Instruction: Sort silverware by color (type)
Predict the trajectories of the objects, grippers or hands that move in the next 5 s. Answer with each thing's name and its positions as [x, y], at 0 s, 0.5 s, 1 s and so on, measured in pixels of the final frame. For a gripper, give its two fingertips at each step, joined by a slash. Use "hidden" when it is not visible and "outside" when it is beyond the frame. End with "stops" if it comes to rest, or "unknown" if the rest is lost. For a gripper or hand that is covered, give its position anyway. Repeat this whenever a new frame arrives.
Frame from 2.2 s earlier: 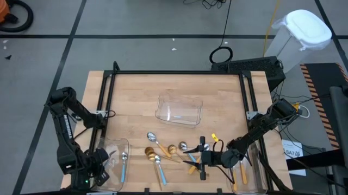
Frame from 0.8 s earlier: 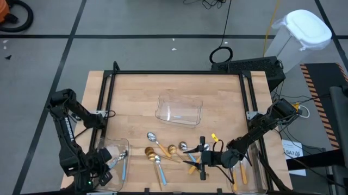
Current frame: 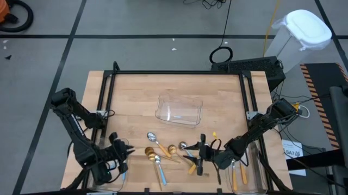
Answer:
wooden-handled silver spoon: [199, 159] [199, 159] [199, 159] [199, 159] [198, 159] [199, 158] [201, 153] [203, 147] [203, 144] stops
robot's left gripper: [135, 147]/[136, 150] [148, 148]/[148, 152] [154, 149]/[154, 152] [155, 148]/[156, 151] [156, 148]/[156, 151] [156, 147]/[157, 150] [156, 147]/[157, 150] [156, 148]/[157, 151] [162, 149]/[163, 152] [177, 151]/[178, 161] [188, 150]/[190, 159]
robot's right gripper: [183, 155]/[184, 149] [185, 152]/[187, 146] [190, 154]/[192, 149] [191, 155]/[192, 152] [188, 156]/[189, 152] [190, 155]/[190, 151] [191, 150]/[191, 149] [185, 150]/[185, 149] [183, 146]/[183, 144] [185, 150]/[185, 149] [185, 151]/[185, 149]

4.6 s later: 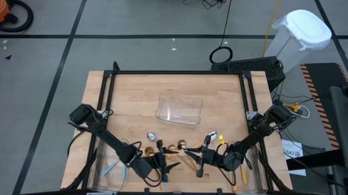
blue-handled silver spoon: [190, 151] [191, 152] [191, 152] [189, 153] [191, 159] [192, 166] [190, 167] [189, 167] [192, 165] [198, 162] [199, 161]
robot's left gripper: [180, 152]/[181, 162] [191, 150]/[192, 159] [196, 150]/[198, 158] [195, 153]/[196, 155] [195, 161]/[195, 163] [193, 168]/[193, 170] [194, 169]/[194, 172] [194, 169]/[193, 172] [195, 162]/[196, 173] [198, 157]/[201, 168] [200, 158]/[201, 164]
robot's right gripper: [185, 151]/[185, 149] [185, 151]/[185, 149] [185, 151]/[185, 149] [185, 153]/[186, 151] [186, 160]/[187, 155] [188, 167]/[188, 161] [187, 170]/[186, 163] [187, 170]/[186, 169] [190, 165]/[190, 164] [197, 161]/[197, 160] [197, 161]/[197, 160]

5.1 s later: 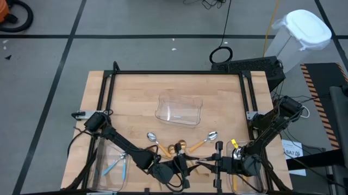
blue-handled silver spoon: [200, 161] [198, 161] [180, 160] [155, 162] [139, 164] [122, 165] [114, 165] [113, 165] [112, 165] [108, 165] [107, 165]
robot's left gripper: [200, 158]/[201, 164] [199, 160]/[200, 162] [180, 159]/[180, 161] [149, 164]/[150, 165] [130, 169]/[131, 170] [114, 170]/[115, 171] [109, 172]/[111, 173] [104, 173]/[105, 174] [105, 172]/[106, 173] [104, 170]/[108, 172] [121, 165]/[124, 169]
robot's right gripper: [197, 161]/[197, 160] [197, 162]/[197, 160] [200, 170]/[200, 163] stops

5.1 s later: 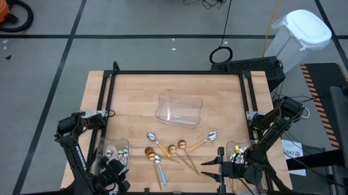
gold spoon: [189, 157] [189, 157] [189, 157] [189, 157] [189, 157] [189, 156] [189, 155] [188, 153] [188, 154] [185, 151] [182, 147]
robot's left gripper: [126, 165]/[128, 169] [144, 168]/[146, 173] [152, 163]/[155, 168] [157, 163]/[159, 168] [161, 168]/[162, 173] [165, 174]/[166, 179] [167, 169]/[168, 175] [170, 160]/[171, 165] [168, 165]/[169, 169] [164, 173]/[165, 179] [163, 163]/[162, 168]
robot's right gripper: [201, 172]/[201, 165] [198, 171]/[199, 165] [190, 160]/[192, 155] [185, 157]/[186, 153] [185, 156]/[186, 153] [186, 156]/[187, 153] [186, 153]/[188, 150] [186, 149]/[186, 148] [185, 148]/[185, 148] [181, 146]/[181, 146] [181, 143]/[181, 142]

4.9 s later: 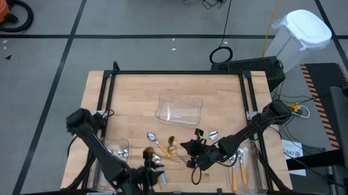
gold spoon: [183, 149] [179, 138] [178, 139] [178, 139] [178, 139] [178, 139] [178, 139] [178, 140] [176, 133] [173, 126] [171, 120]
robot's left gripper: [164, 167]/[164, 172] [159, 156]/[160, 162] [158, 164]/[158, 169] stops
robot's right gripper: [181, 144]/[181, 144] [181, 134]/[181, 134] [175, 145]/[175, 145] [175, 143]/[176, 141] [174, 138]/[177, 133] [175, 139]/[177, 135] [176, 140]/[178, 136] [176, 139]/[177, 138] [174, 142]/[174, 142] [171, 134]/[172, 134] [169, 119]/[169, 118]

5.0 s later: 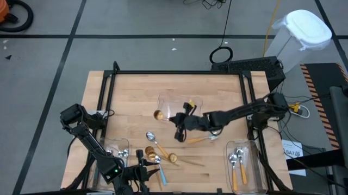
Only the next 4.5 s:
gold spoon: [171, 120] [174, 116] [177, 112] [179, 109] [180, 109] stops
robot's left gripper: [159, 164]/[160, 169] [159, 164]/[160, 169] [160, 162]/[161, 167] [162, 158]/[163, 163] [163, 157]/[164, 162] [163, 157]/[164, 162] [163, 157]/[164, 162] [161, 155]/[163, 160] stops
robot's right gripper: [169, 119]/[169, 118] [173, 111]/[173, 111] [175, 106]/[176, 106] [176, 108]/[176, 107] [177, 107]/[178, 107] [177, 109]/[178, 106] [179, 132]/[179, 129] [184, 163]/[183, 159] [184, 169]/[183, 165] [182, 164]/[182, 160]

